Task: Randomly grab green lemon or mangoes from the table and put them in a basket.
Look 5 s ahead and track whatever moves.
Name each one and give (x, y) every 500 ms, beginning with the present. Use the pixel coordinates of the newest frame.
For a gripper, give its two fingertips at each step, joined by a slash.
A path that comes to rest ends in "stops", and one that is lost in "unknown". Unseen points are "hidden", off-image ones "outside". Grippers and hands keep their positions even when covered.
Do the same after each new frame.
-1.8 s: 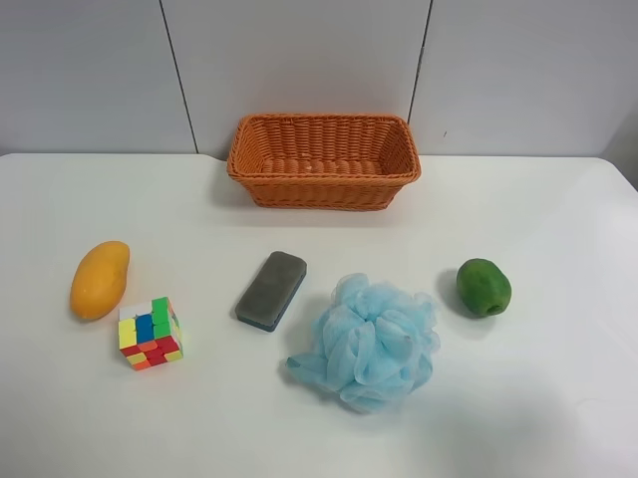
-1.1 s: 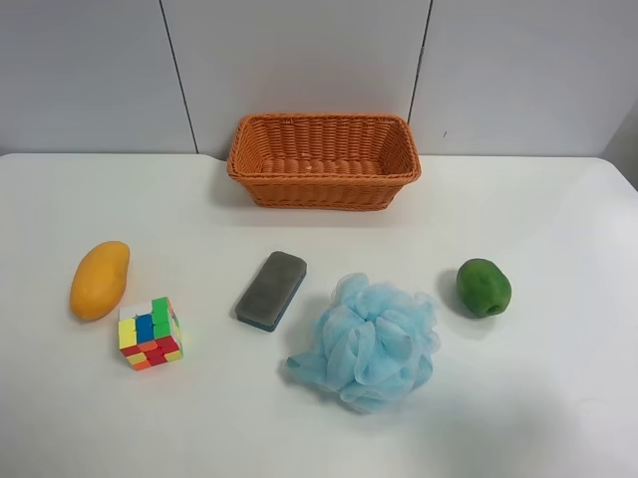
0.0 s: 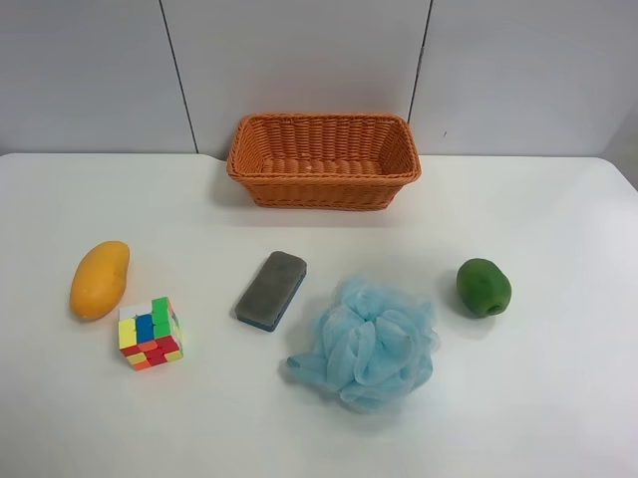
green lemon: (483, 288) (483, 288) (483, 288) (483, 288) (483, 288) (483, 288) (483, 287) (480, 226) (451, 145) (398, 125) (380, 139)
black robot gripper: outside (539, 216)/(624, 204) (475, 265)/(545, 249) (439, 293)/(501, 277) (442, 298)/(503, 281) (453, 299)/(504, 284) (459, 297)/(500, 285) (454, 230)/(499, 221) (426, 143)/(467, 137) (380, 126)/(403, 117) (365, 138)/(388, 126)

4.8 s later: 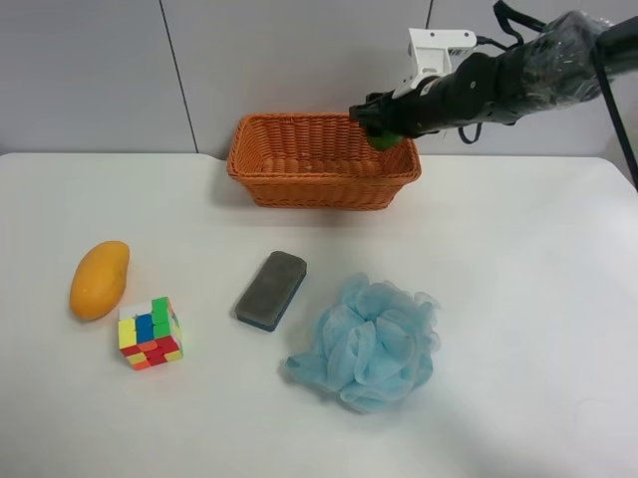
green lemon: (385, 130) (376, 147) (344, 159) (307, 159) stops
black robot gripper: (368, 133)/(389, 122) (362, 144)/(387, 130) (356, 151)/(385, 136) (359, 142)/(387, 133) (436, 107)/(492, 96) (524, 75)/(613, 56) outside outside outside outside outside

